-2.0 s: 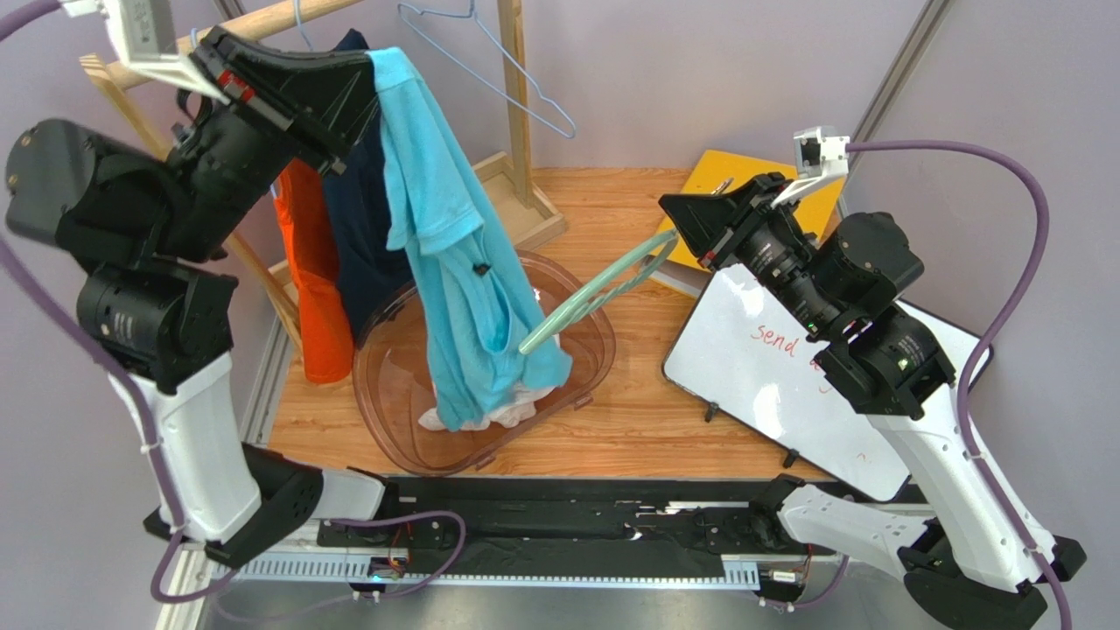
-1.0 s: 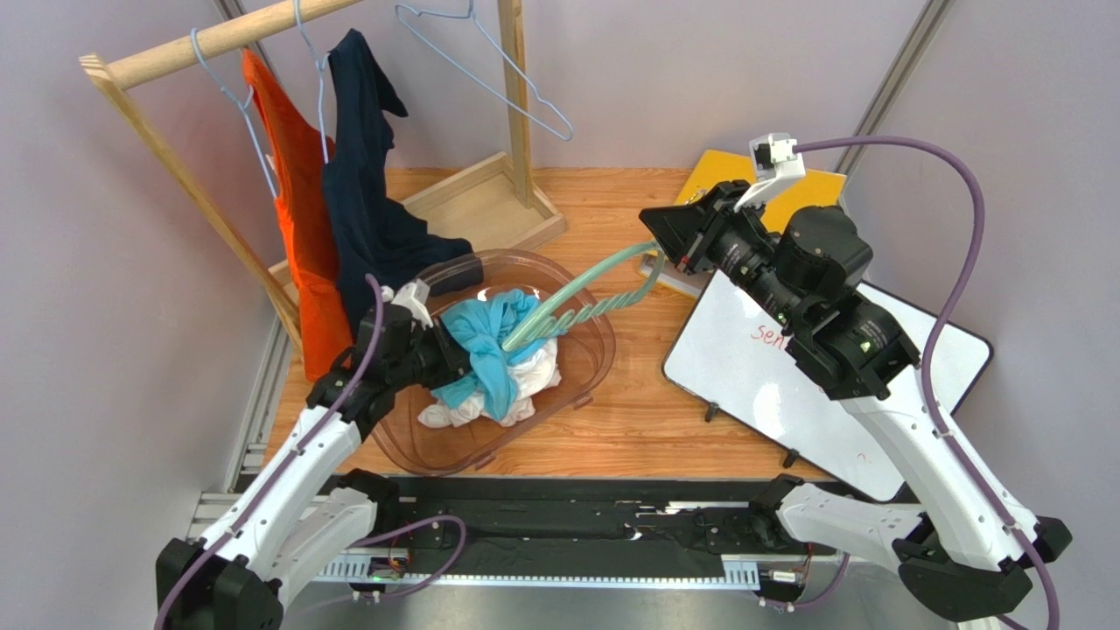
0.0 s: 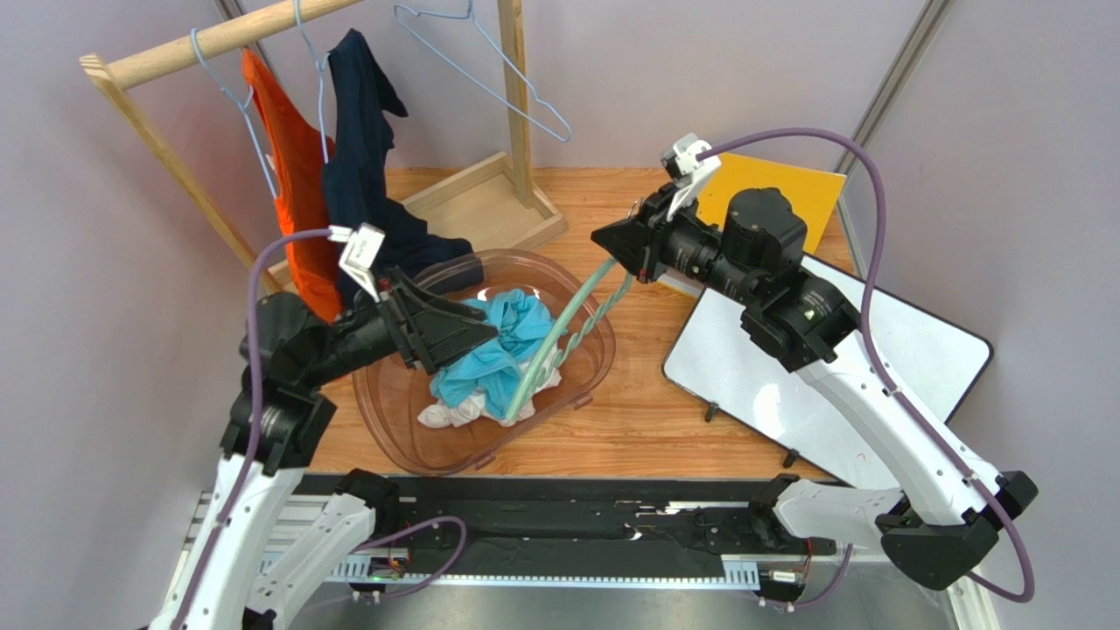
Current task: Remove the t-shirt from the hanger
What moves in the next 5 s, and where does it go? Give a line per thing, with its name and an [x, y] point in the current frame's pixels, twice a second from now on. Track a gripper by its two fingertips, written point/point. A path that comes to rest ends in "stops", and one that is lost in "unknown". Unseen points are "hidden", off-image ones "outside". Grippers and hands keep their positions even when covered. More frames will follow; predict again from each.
green plastic hanger: [574, 326] [574, 355] [574, 355] [576, 358] [579, 319] [555, 298] [448, 240] [455, 154] [455, 96] [456, 69] [474, 64]
robot's left gripper: [485, 313]/[497, 326] [546, 350]/[543, 366] [571, 378]/[567, 391] [577, 383]/[574, 391] [584, 387]/[584, 387] [577, 367]/[577, 367] [510, 314]/[510, 314] [508, 199]/[508, 199] [486, 91]/[486, 91] [486, 80]/[486, 80] [514, 80]/[514, 80]
robot's right gripper: [598, 232]/[598, 232] [585, 255]/[585, 255] [587, 250]/[587, 249] [583, 255]/[584, 255] [584, 250]/[588, 244] [593, 241]/[622, 220] [643, 217]/[680, 203] [653, 218]/[690, 205] stops

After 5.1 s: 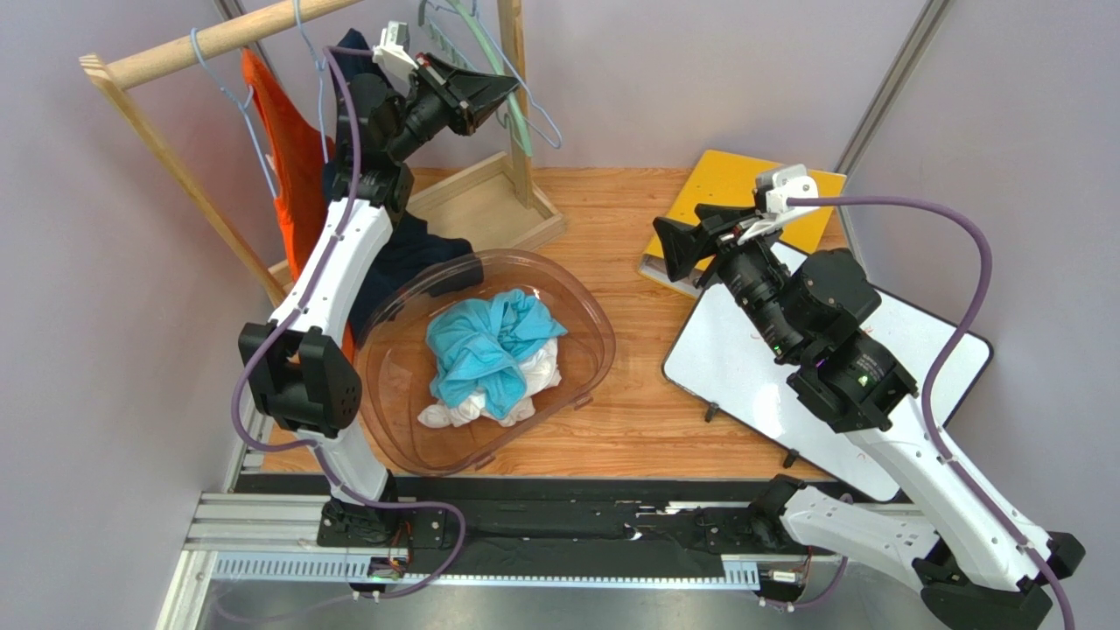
navy t-shirt: [381, 214] [381, 214] [381, 214] [381, 214] [381, 214] [385, 214] [382, 214] [396, 240] [423, 272] [432, 283] [432, 283]
light blue wire hanger: [329, 84] [329, 84] [329, 84] [329, 84] [329, 84] [332, 82] [321, 74] [337, 119] [425, 191] [453, 214] [456, 215]
robot's left gripper: [515, 80]/[515, 80] [514, 118]/[518, 96] [467, 155]/[482, 141] [323, 143]/[361, 132] [314, 145]/[344, 127] [338, 121]/[338, 121] [334, 102]/[334, 102] [350, 162]/[350, 162] [432, 234]/[432, 234] [460, 256]/[460, 256] [462, 255]/[462, 255]
robot's right gripper: [657, 219]/[695, 206] [657, 219]/[695, 206] [655, 221]/[693, 207] [648, 223]/[686, 209] [648, 223]/[685, 209] [647, 223]/[684, 209] [642, 223]/[680, 210] [634, 225]/[671, 211] [575, 219]/[610, 201] [464, 213]/[495, 186] [446, 197]/[469, 176]

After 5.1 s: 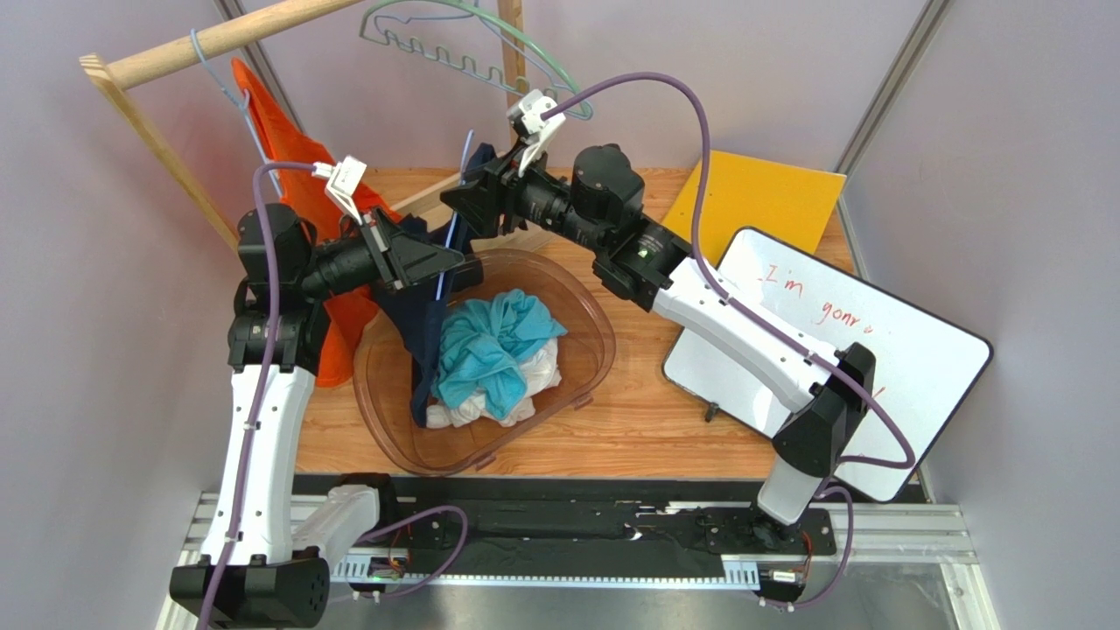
navy t-shirt: [432, 283] [432, 283] [465, 308] [461, 278] [469, 254] [477, 238] [482, 228] [487, 218] [499, 218] [489, 250] [480, 265]
light blue wire hanger: [457, 215] [457, 215] [462, 225] [488, 200] [516, 176] [531, 163] [541, 158] [554, 154] [573, 157] [580, 183] [570, 245]
robot's left gripper: [461, 256]/[461, 256] [461, 257]/[461, 257] [427, 256]/[448, 265] [446, 265]/[469, 277] [478, 303]/[509, 332] [470, 316]/[500, 332] [475, 324]/[475, 324] [436, 322]/[436, 322] [435, 322]/[435, 322] [427, 325]/[427, 325] [445, 241]/[445, 241]
robot's right gripper: [443, 193]/[464, 175] [441, 192]/[445, 188] [461, 199]/[461, 199] [501, 166]/[501, 166] [539, 150]/[539, 150] [562, 135]/[562, 135] [563, 134]/[563, 134] [586, 129]/[586, 129] [628, 125]/[628, 125] [625, 130]/[625, 130] [596, 188]/[596, 188]

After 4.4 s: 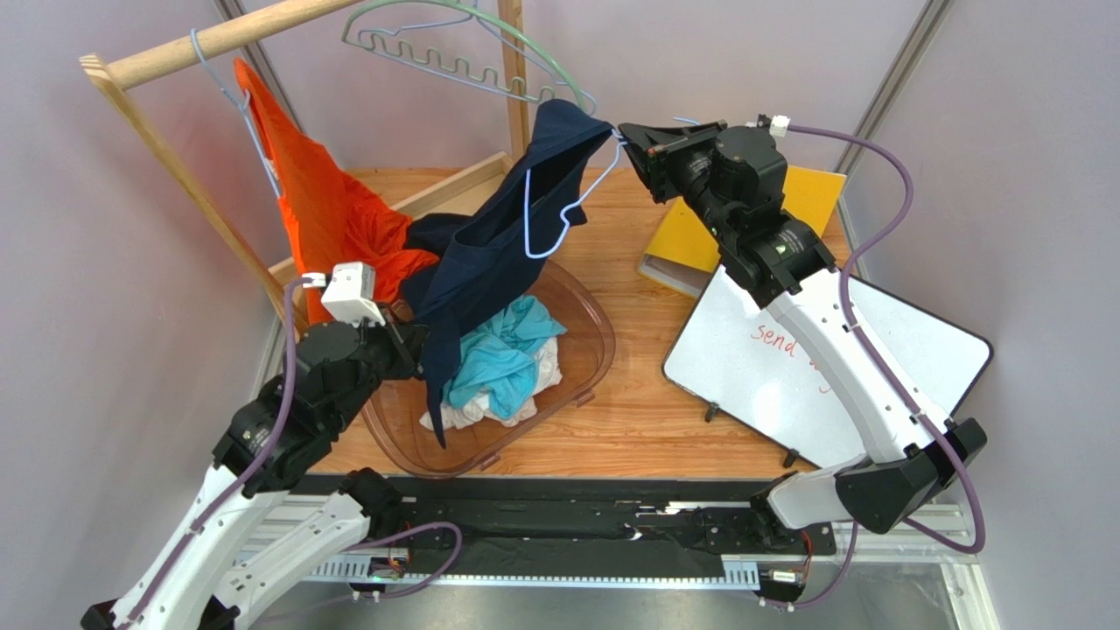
navy t-shirt: [490, 248] [481, 263] [479, 260] [436, 227] [403, 304] [444, 314] [465, 319] [483, 359] stops
light blue wire hanger: [581, 175] [571, 237] [629, 293] [652, 300] [652, 302] [651, 305] [650, 307] [646, 310] [640, 314] [631, 318] [627, 315]
robot's left gripper: [425, 327]/[425, 327] [445, 256]/[445, 256] [436, 216]/[436, 216] [384, 133]/[384, 133] [341, 140]/[341, 140] [410, 90]/[410, 90] [427, 126]/[427, 126] [448, 310]/[448, 310] [452, 395]/[452, 395] [438, 358]/[468, 344] [514, 337]/[535, 347]
robot's right gripper: [627, 128]/[627, 128] [599, 179]/[599, 179] [651, 236]/[651, 236] [686, 240]/[686, 240] [675, 244]/[675, 244] [673, 247]/[673, 247] [670, 248]/[670, 248] [665, 253]/[665, 253] [655, 259]/[655, 259] [642, 265]/[642, 265] [638, 259]/[638, 259]

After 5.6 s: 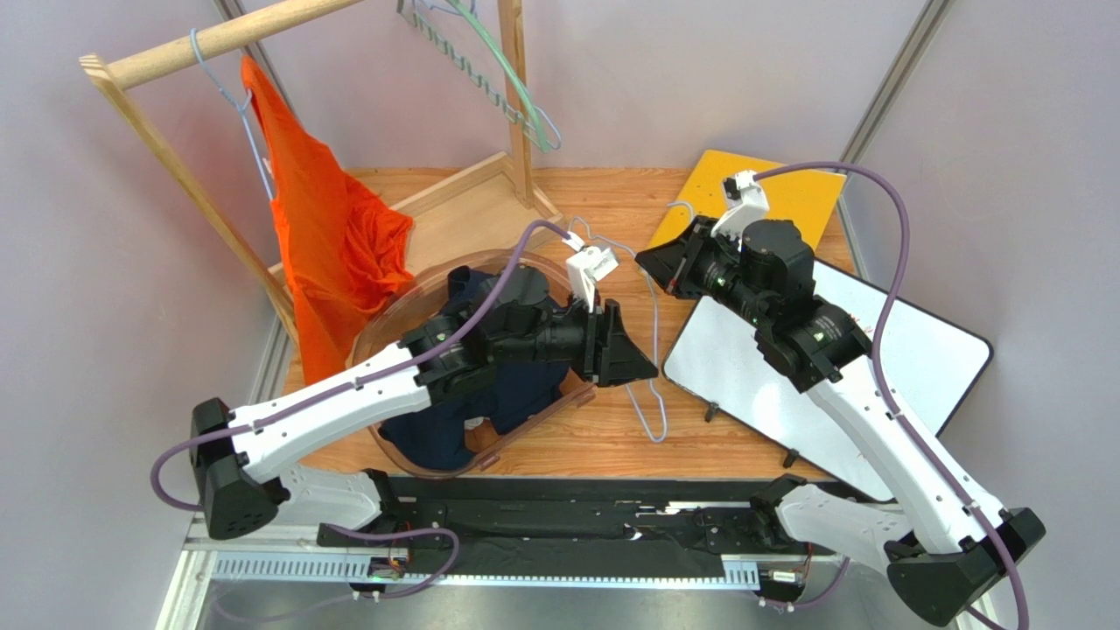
light blue wire hanger: [630, 315] [633, 313] [619, 305] [582, 313] [520, 295] [441, 260] [413, 163] [408, 74] [451, 74] [469, 71] [468, 72]
robot's left gripper: [643, 360]/[657, 371] [664, 364]/[666, 366] [640, 378]/[640, 378] [560, 344]/[560, 344] [528, 343]/[528, 343] [456, 294]/[456, 294] [426, 164]/[426, 164] [431, 93]/[431, 93] [474, 98]/[474, 98] [466, 111]/[481, 97] [462, 195]/[487, 185]
robot's right gripper: [643, 256]/[643, 256] [645, 256]/[645, 256] [647, 254]/[687, 258] [678, 245]/[725, 252] [676, 245]/[724, 252] [675, 245]/[724, 252] [679, 246]/[728, 252] [681, 247]/[730, 253] [681, 247]/[729, 254] [677, 249]/[725, 255] [624, 285]/[666, 281]

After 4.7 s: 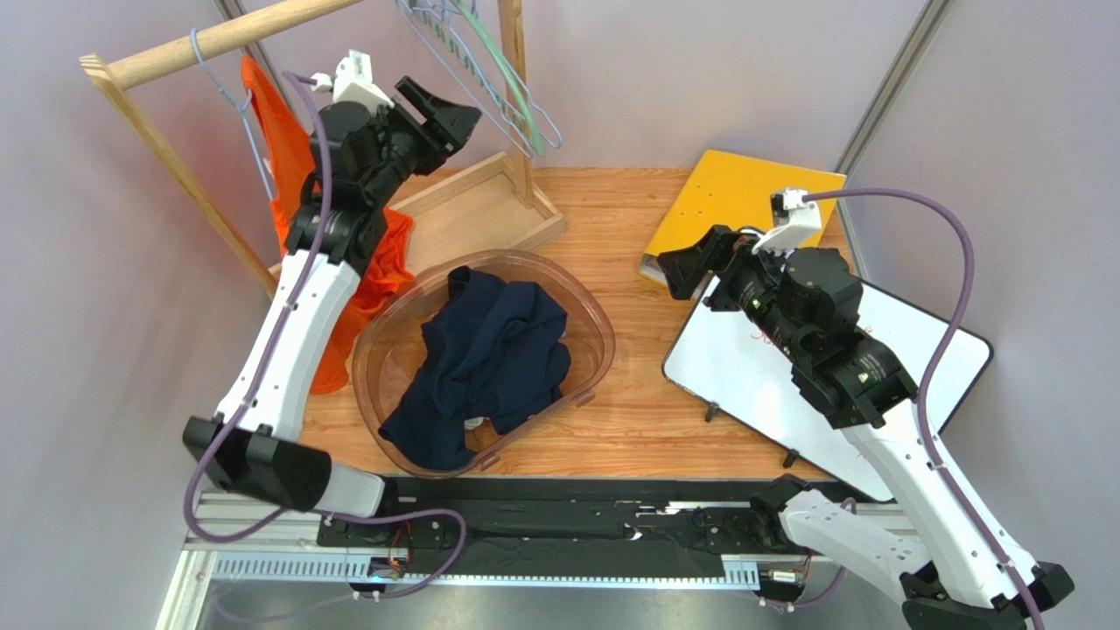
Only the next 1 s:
robot's left gripper: [452, 129]/[476, 110] [509, 296]/[530, 300] [521, 428]/[520, 457]
robot's right gripper: [660, 257]/[707, 259] [603, 328]/[638, 321] [626, 416]/[645, 406]

